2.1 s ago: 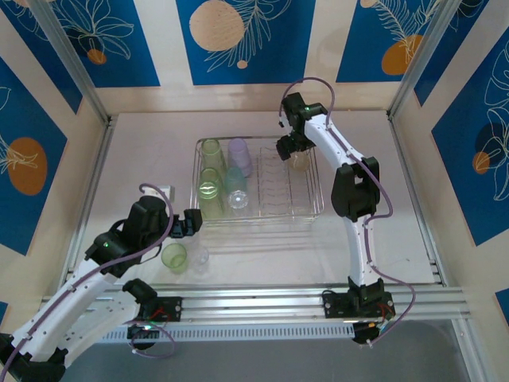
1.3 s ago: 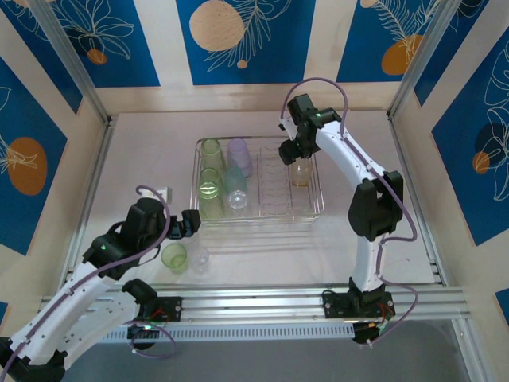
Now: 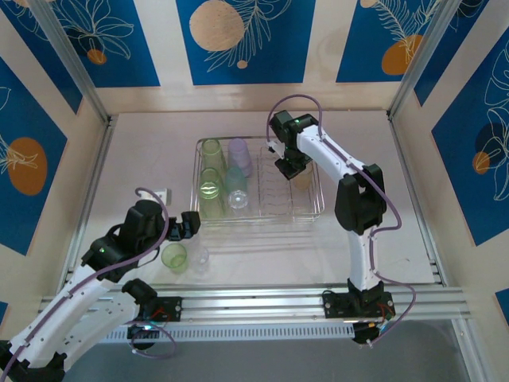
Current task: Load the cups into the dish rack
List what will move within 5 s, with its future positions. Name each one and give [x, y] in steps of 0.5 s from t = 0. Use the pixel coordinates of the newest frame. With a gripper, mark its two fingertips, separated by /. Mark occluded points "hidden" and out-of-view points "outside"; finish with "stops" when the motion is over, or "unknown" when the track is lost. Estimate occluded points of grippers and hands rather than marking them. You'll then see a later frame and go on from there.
amber translucent cup: [301, 175] [313, 145] [285, 145] [275, 145] [268, 151] [261, 158] [254, 166] [254, 169] [256, 172] [256, 174] [251, 171]
robot's left gripper: [166, 215]/[195, 214] [203, 192]/[223, 207] [246, 161]/[259, 177] [260, 150]/[268, 160] [265, 154]/[269, 160] [260, 161]/[269, 165] [240, 174]/[252, 177] [237, 177]/[249, 179] [239, 180]/[251, 183] [245, 182]/[258, 184] [243, 181]/[257, 184]
robot's right gripper: [294, 174]/[295, 173] [308, 140]/[309, 139] [285, 137]/[285, 137] [282, 139]/[282, 139] [278, 139]/[278, 139] [280, 142]/[286, 145] [314, 166]/[326, 172] [319, 186]/[326, 188] [321, 196]/[322, 196] [328, 204]/[328, 204] [321, 204]/[333, 202]

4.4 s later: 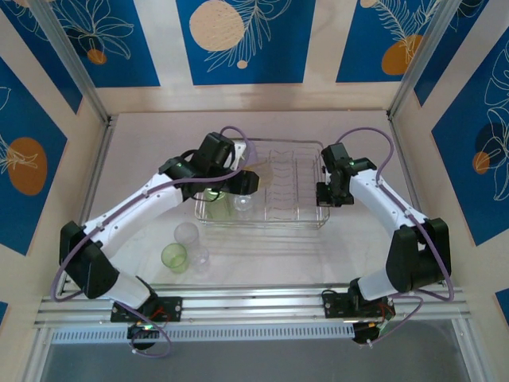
amber translucent cup: [257, 174] [252, 171] [247, 169] [239, 164] [238, 162] [241, 162] [259, 159] [280, 161] [287, 168] [294, 173] [299, 178]
wire dish rack: [262, 185] [262, 186] [262, 186] [262, 186] [262, 193] [262, 204] stops
green translucent cup: hidden hidden [218, 185] [218, 185] [216, 193] [214, 207] stops
green translucent cup: [216, 202] [217, 203] [217, 203] [217, 203] [216, 211] [215, 225] stops
purple cup: [247, 159] [247, 160] [247, 160] [247, 160] [245, 167] [241, 179] stops
teal cup: hidden hidden [243, 185] [243, 185] [241, 192] [239, 205] stops
clear cup: [243, 206] [244, 207] [244, 207] [244, 207] [244, 214] [243, 227] stops
robot's left gripper: [244, 182]/[256, 184] [245, 183]/[258, 185] [233, 174]/[248, 176] [226, 169]/[240, 170] [222, 167]/[237, 168] [226, 168]/[241, 169] [243, 168]/[257, 170] [267, 163]/[282, 167] [275, 172]/[288, 176] [281, 174]/[294, 178] [287, 179]/[300, 184]
robot's right gripper: [327, 203]/[328, 203] [328, 208]/[342, 207] [284, 221]/[292, 207] [268, 229]/[270, 215] [261, 231]/[261, 230] [263, 246]/[263, 245] [272, 244]/[272, 230] [300, 202]/[312, 194] [323, 187]/[334, 190] [320, 192]/[325, 193] [322, 199]/[323, 199]

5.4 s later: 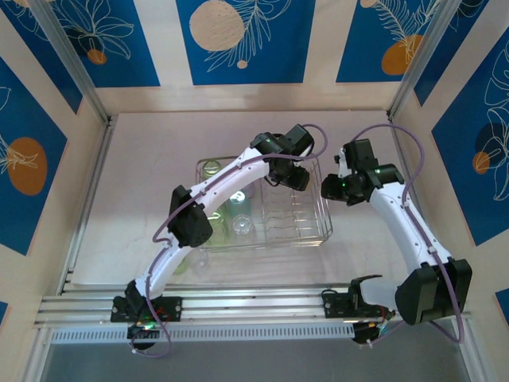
amber translucent cup: [301, 182] [301, 182] [301, 187] [302, 194] [303, 201] [303, 205] stops
robot's left gripper: [288, 181]/[301, 186] [288, 181]/[302, 186] [290, 185]/[303, 190] [291, 189]/[304, 194] [292, 194]/[304, 200] [292, 198]/[305, 205] [292, 203]/[304, 210] [288, 200]/[313, 214] [283, 183]/[310, 197] [227, 163]/[259, 172] [169, 188]/[202, 194]
robot's right gripper: [326, 192]/[336, 193] [324, 195]/[333, 196] [325, 203]/[326, 203] [327, 206]/[327, 206] [326, 212]/[327, 212] [328, 208]/[340, 210] [330, 206]/[346, 209] [328, 204]/[348, 207] [333, 198]/[354, 201] [315, 188]/[333, 181] [305, 207]/[314, 186]

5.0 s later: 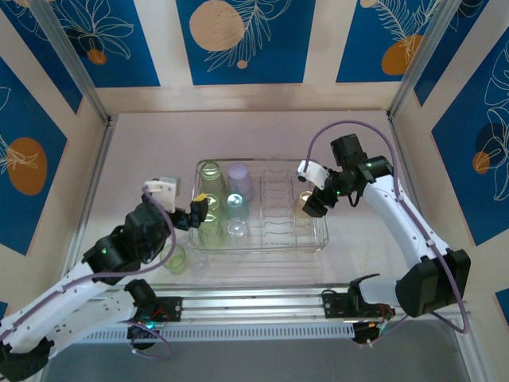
amber translucent cup: [304, 205] [304, 205] [304, 205] [304, 203] [304, 199] [303, 191] [303, 185] [302, 181] stops
robot's left gripper: [169, 187]/[202, 194] [165, 199]/[197, 204] [164, 203]/[196, 207] [166, 205]/[197, 209] [165, 205]/[196, 209] [166, 206]/[196, 210] [165, 207]/[196, 210] [163, 210]/[194, 212] [145, 223]/[176, 216] [135, 233]/[166, 221] [149, 233]/[172, 222]
robot's right gripper: [305, 207]/[314, 185] [307, 209]/[309, 185] [305, 207]/[306, 184] [306, 207]/[305, 188] [306, 204]/[305, 188] [306, 195]/[305, 180] [305, 184]/[304, 170] [305, 186]/[305, 164] [306, 185]/[309, 157] [310, 164]/[329, 138] [345, 145]/[381, 138]

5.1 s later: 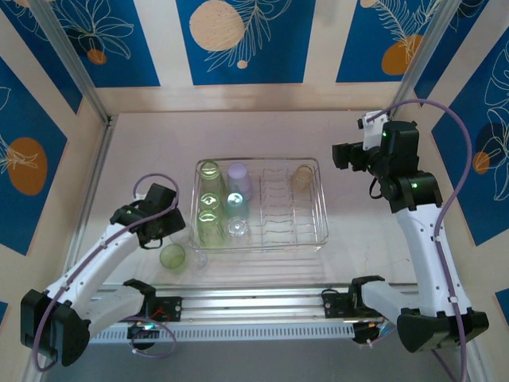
frosted white cup: [182, 236] [182, 236] [182, 236] [177, 227] [172, 191] [217, 155] [247, 150] [250, 150] [254, 151] stops
robot's left gripper: [152, 231]/[175, 221] [159, 232]/[175, 226] [166, 232]/[178, 228] [169, 227]/[170, 227] [156, 194]/[157, 193] [215, 148]/[216, 147] [242, 146]/[242, 146] [243, 145]/[243, 145] [248, 147]/[248, 147] stops
robot's right gripper: [341, 146]/[374, 140] [336, 150]/[360, 145] [336, 153]/[360, 148] [330, 161]/[362, 152] [322, 152]/[347, 147] [295, 148]/[307, 145] [266, 151]/[273, 147] [274, 146]/[280, 141] [260, 153]/[263, 150] stops

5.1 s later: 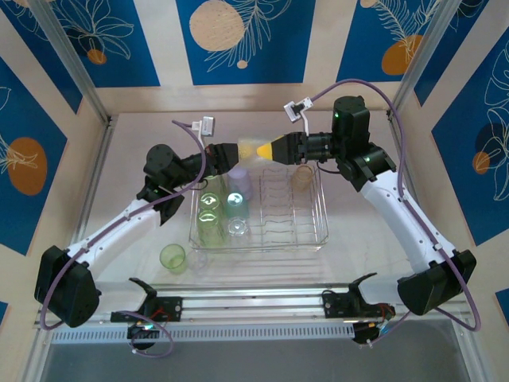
frosted white cup: [258, 152] [261, 154] [283, 166] [304, 179] [305, 193] [305, 196] stops
robot's left gripper: [252, 148]/[252, 148] [253, 152]/[253, 151] [216, 169]/[238, 168] [157, 196]/[188, 192] [140, 201]/[172, 195] [140, 202]/[173, 197] [141, 203]/[173, 198] [141, 204]/[173, 199] [141, 205]/[173, 200] [131, 220]/[163, 208] [137, 243]/[162, 227]
robot's right gripper: [258, 152]/[260, 150] [262, 153]/[264, 152] [294, 146]/[303, 149] [300, 180]/[315, 179] [301, 191]/[317, 187] [301, 195]/[316, 189] [299, 196]/[313, 189] [298, 198]/[311, 190] [296, 198]/[314, 182] [293, 197]/[311, 181] [288, 192]/[309, 179]

